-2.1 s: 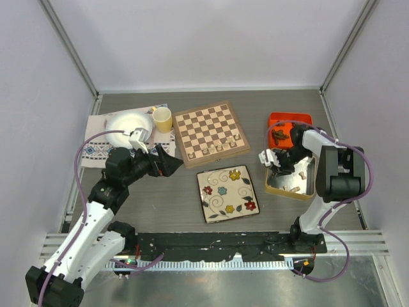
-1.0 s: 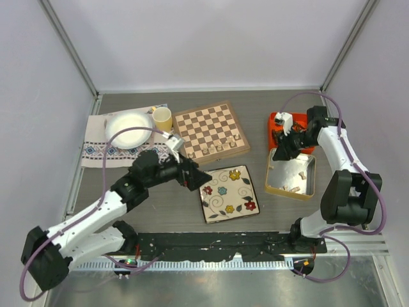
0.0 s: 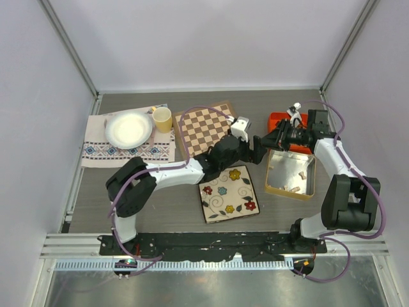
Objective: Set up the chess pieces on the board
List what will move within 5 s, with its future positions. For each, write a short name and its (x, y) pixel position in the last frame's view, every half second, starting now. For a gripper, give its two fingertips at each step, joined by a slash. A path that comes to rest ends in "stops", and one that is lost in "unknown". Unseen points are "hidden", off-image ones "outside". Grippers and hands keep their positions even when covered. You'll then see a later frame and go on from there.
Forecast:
light wooden pawn: hidden hidden (257, 141) (250, 127) (248, 111) stops
robot's left gripper: (250, 144)/(267, 150) (253, 143)/(264, 146) (251, 142)/(255, 143) (245, 144)/(249, 146) (227, 136)/(238, 140) (188, 138)/(211, 147) (152, 150)/(176, 161) (148, 159)/(171, 171) (147, 160)/(170, 171) stops
robot's right gripper: (259, 142)/(260, 144) (259, 142)/(260, 143) (259, 142)/(260, 144) (259, 144)/(259, 145) (265, 142)/(266, 142) (256, 122)/(262, 121) (247, 107)/(253, 105) (245, 111)/(251, 109) (244, 111)/(248, 110) (246, 111)/(246, 111) (240, 107)/(241, 107)

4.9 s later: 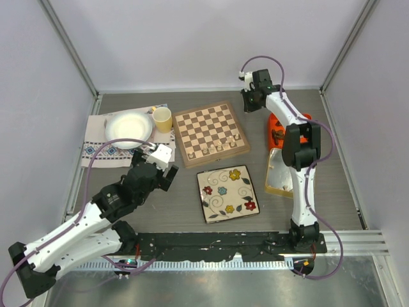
light wooden pawn: (247, 113) hidden hidden hidden (223, 140) stops
robot's left gripper: (146, 159)/(169, 171) (144, 159)/(167, 170) (144, 159)/(167, 170) (144, 159)/(167, 170) (144, 159)/(168, 170) (144, 159)/(167, 170) (144, 159)/(167, 170) (144, 159)/(167, 170) (148, 159)/(171, 169) (174, 157)/(195, 165) (177, 161)/(198, 168)
robot's right gripper: (245, 110)/(246, 110) (221, 119)/(222, 118) (223, 133)/(224, 132) (221, 136)/(222, 135) (222, 138)/(223, 137) (222, 140)/(223, 139) (222, 140)/(223, 138) (221, 140)/(224, 136) (221, 129)/(225, 124) (285, 117)/(292, 113) (279, 136)/(282, 131)

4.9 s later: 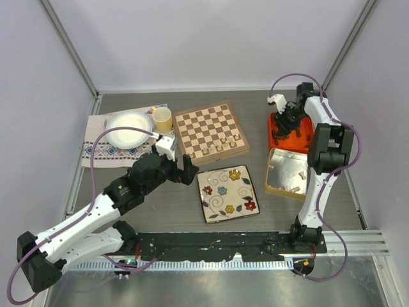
short dark chess piece: (281, 133) hidden hidden hidden (281, 131) (280, 131) (280, 132) (280, 132) (283, 125) (264, 114) (227, 106)
robot's left gripper: (177, 159)/(198, 167) (177, 161)/(198, 168) (179, 162)/(199, 169) (182, 163)/(202, 170) (184, 163)/(203, 170) (185, 164)/(205, 170) (185, 163)/(204, 170) (185, 163)/(204, 170) (183, 162)/(203, 169) (175, 160)/(196, 168) (167, 158)/(189, 165)
robot's right gripper: (280, 135)/(284, 130) (279, 136)/(281, 133) (280, 136)/(282, 133) (285, 132)/(285, 132) (283, 129)/(288, 126) (279, 128)/(285, 125) (279, 129)/(284, 127) (279, 131)/(282, 130) (283, 128)/(285, 127) (260, 101)/(262, 99) (227, 103)/(229, 102)

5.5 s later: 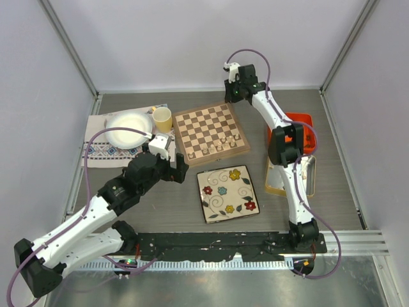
robot's left gripper: (165, 158)/(188, 165) (165, 158)/(187, 164) (165, 158)/(187, 164) (165, 158)/(187, 164) (164, 158)/(187, 164) (164, 157)/(186, 164) (163, 157)/(185, 163) (160, 153)/(182, 158) (144, 142)/(166, 144) (142, 152)/(164, 157) (141, 153)/(163, 158)
robot's right gripper: (225, 99)/(227, 98) (223, 102)/(225, 101) (223, 104)/(225, 103) (222, 105)/(224, 104) (221, 105)/(225, 104) (220, 106)/(225, 103) (223, 99)/(230, 94) (260, 97)/(271, 92) (289, 121)/(301, 119) (295, 137)/(303, 136) (294, 129)/(300, 128)

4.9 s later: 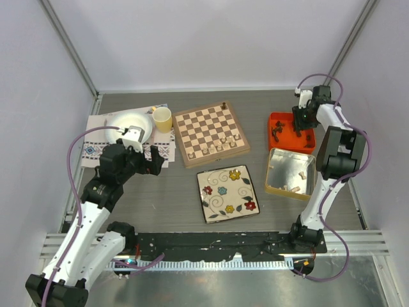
tall dark chess piece: (298, 132) (298, 132) (296, 131) (282, 128) (254, 137) (236, 151) hidden (227, 147) (202, 109) hidden hidden
robot's left gripper: (141, 153)/(164, 158) (141, 153)/(163, 158) (147, 153)/(168, 159) (174, 149)/(188, 152) (212, 142)/(223, 142) (227, 146)/(234, 147) (232, 150)/(235, 150) (222, 144)/(223, 144) (200, 106)/(201, 106) (202, 105)/(202, 105) (205, 109)/(205, 109)
robot's right gripper: (294, 131)/(301, 129) (296, 133)/(301, 132) (294, 133)/(296, 133) (283, 125)/(285, 123) (249, 143)/(249, 141) (236, 154)/(235, 152) (235, 155)/(234, 153) (235, 155)/(238, 143) (252, 139)/(261, 129) stops

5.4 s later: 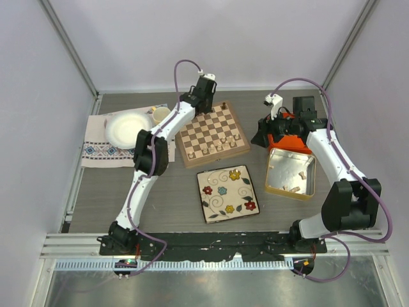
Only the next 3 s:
robot's left gripper: (206, 108)/(206, 108) (205, 108)/(207, 108) (203, 108)/(209, 108) (201, 107)/(209, 108) (198, 104)/(214, 106) (181, 90)/(204, 93) (132, 124)/(158, 128)
robot's right gripper: (252, 141)/(262, 132) (252, 142)/(262, 133) (252, 142)/(263, 133) (252, 142)/(263, 133) (254, 141)/(264, 132) (265, 132)/(280, 123) (280, 112)/(304, 110)

